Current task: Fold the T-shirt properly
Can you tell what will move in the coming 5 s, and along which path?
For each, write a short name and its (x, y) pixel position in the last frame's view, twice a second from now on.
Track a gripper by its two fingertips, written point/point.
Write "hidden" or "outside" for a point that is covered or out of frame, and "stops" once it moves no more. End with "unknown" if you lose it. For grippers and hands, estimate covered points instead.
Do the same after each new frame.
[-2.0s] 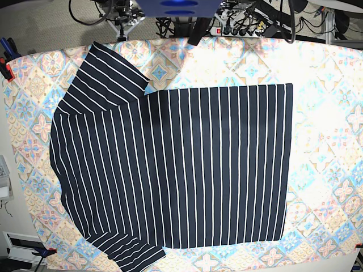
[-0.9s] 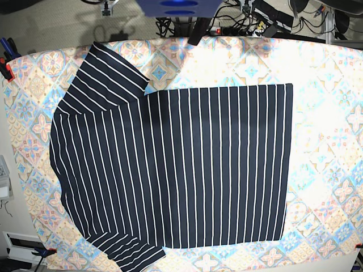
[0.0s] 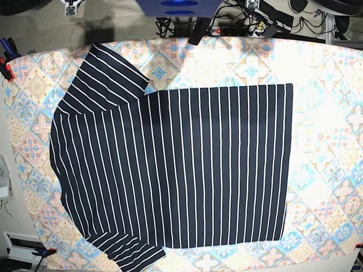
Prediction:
robot's left gripper: outside (249, 31)/(249, 31) (257, 71)/(257, 71) (282, 76)/(275, 83) (274, 78)/(270, 87) (271, 88)/(268, 97) (269, 87)/(269, 87) stops
robot's right gripper: (77, 0)/(77, 0) (54, 28)/(54, 28) (52, 46)/(51, 46) (52, 51)/(52, 51) (52, 52)/(51, 52) (52, 52)/(52, 52) (71, 60)/(62, 61) (91, 73)/(77, 71) (87, 66)/(74, 63) (103, 64)/(90, 62) (100, 63)/(100, 63)

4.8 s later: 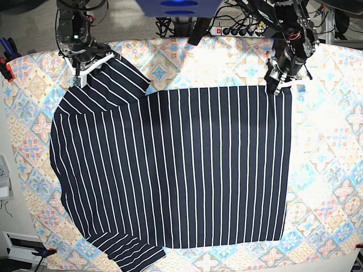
navy striped T-shirt: (167, 161) (167, 157) (167, 154) (167, 152) (167, 152) (167, 152) (167, 152) (167, 152) (167, 152) (166, 146) (165, 133)
robot's left gripper: (270, 87)/(270, 88) (270, 82)/(270, 83) (275, 63)/(275, 63) (275, 66)/(275, 66) (275, 65)/(270, 75) (274, 79)/(271, 86) (272, 81)/(272, 81) (271, 80)/(271, 81) (271, 80)/(271, 81) (269, 68)/(269, 68) (270, 51)/(270, 51)
robot's right gripper: (102, 64)/(98, 63) (96, 63)/(96, 63) (79, 41)/(79, 41) (81, 49)/(73, 49) (81, 52)/(73, 52) (82, 52)/(73, 52) (82, 56)/(73, 56) (99, 56)/(77, 53) (92, 52)/(86, 51) (79, 49)/(78, 49) (75, 26)/(74, 26)

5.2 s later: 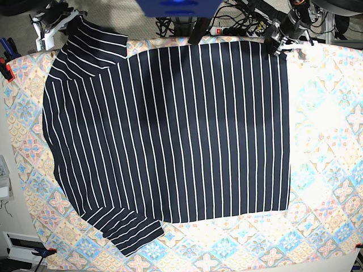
navy striped T-shirt: (164, 129) (165, 137) (168, 160) stops
robot's left gripper: (270, 48)/(269, 49) (277, 73)/(276, 73) (281, 115)/(280, 115) (279, 135)/(279, 135) (279, 134)/(278, 135) (280, 117)/(275, 127) (276, 95)/(271, 106) (275, 97)/(271, 108) (270, 83)/(267, 95) (275, 97)/(273, 109) (271, 107)/(271, 109)
robot's right gripper: (77, 24)/(76, 24) (64, 61)/(64, 61) (59, 118)/(59, 118) (77, 138)/(76, 138) (79, 148)/(78, 148) (77, 134)/(68, 133) (71, 113)/(62, 112) (72, 111)/(63, 110) (72, 111)/(63, 110) (73, 111)/(64, 110) (64, 106)/(54, 104)

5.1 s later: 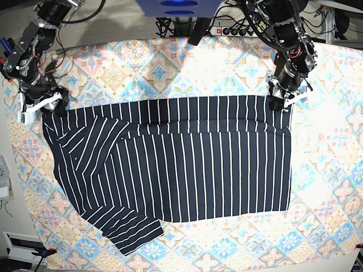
navy striped T-shirt: (168, 162) (168, 162) (165, 153) (160, 135) (160, 114) stops
robot's left gripper: (271, 107)/(271, 108) (271, 105)/(271, 105) (270, 104)/(270, 105) (272, 86)/(272, 86) (273, 58)/(272, 58) (277, 46)/(276, 54) (293, 59)/(292, 68) (313, 86)/(311, 94) (309, 129)/(305, 138) (299, 156)/(293, 164) (294, 147)/(288, 155)
robot's right gripper: (65, 107)/(53, 104) (81, 114)/(74, 107) (79, 120)/(78, 118) (62, 88)/(62, 88) (61, 57)/(61, 57) (55, 61)/(49, 58) (36, 67)/(30, 63) (36, 92)/(29, 89) (63, 115)/(55, 115) (74, 125)/(64, 126) (74, 124)/(65, 125)

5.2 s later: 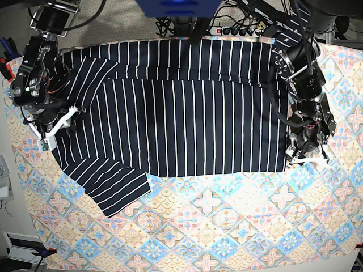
navy striped T-shirt: (160, 113) (160, 113) (160, 113) (159, 112) (158, 112) (158, 112) (158, 111) (158, 110) (158, 106) (159, 102) (160, 98)
robot's left gripper: (294, 146)/(288, 154) (277, 151)/(270, 158) (268, 152)/(268, 153) (273, 144)/(273, 144) (273, 140)/(273, 141) (273, 140)/(273, 141) (275, 140)/(275, 140) (277, 137)/(277, 137) (277, 137)/(277, 137) (276, 137)/(276, 137) (285, 137)/(284, 137)
robot's right gripper: (74, 124)/(65, 126) (74, 124)/(65, 125) (74, 126)/(65, 127) (69, 149)/(61, 150) (79, 154)/(63, 155) (82, 146)/(63, 145) (80, 148)/(61, 146) (85, 144)/(75, 145) (77, 139)/(77, 140) (62, 123)/(62, 123) (55, 123)/(55, 123)

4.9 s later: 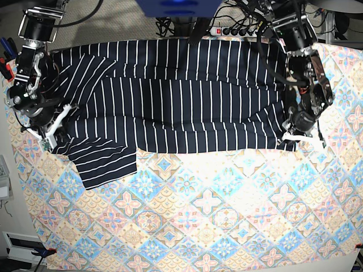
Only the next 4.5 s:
navy striped T-shirt: (159, 100) (160, 90) (160, 85) (159, 83) stops
robot's left gripper: (285, 140)/(285, 141) (288, 124)/(288, 125) (287, 112)/(287, 113) (281, 101)/(281, 101) (280, 91)/(279, 91) (283, 91)/(278, 95) stops
robot's right gripper: (63, 127)/(62, 127) (48, 110)/(48, 110) (51, 93)/(50, 93) (51, 92)/(51, 92) (55, 91)/(55, 91) (44, 92)/(36, 93) (63, 127)/(54, 130) (84, 132)/(68, 137) (84, 129)/(81, 129) (72, 133)/(71, 133)

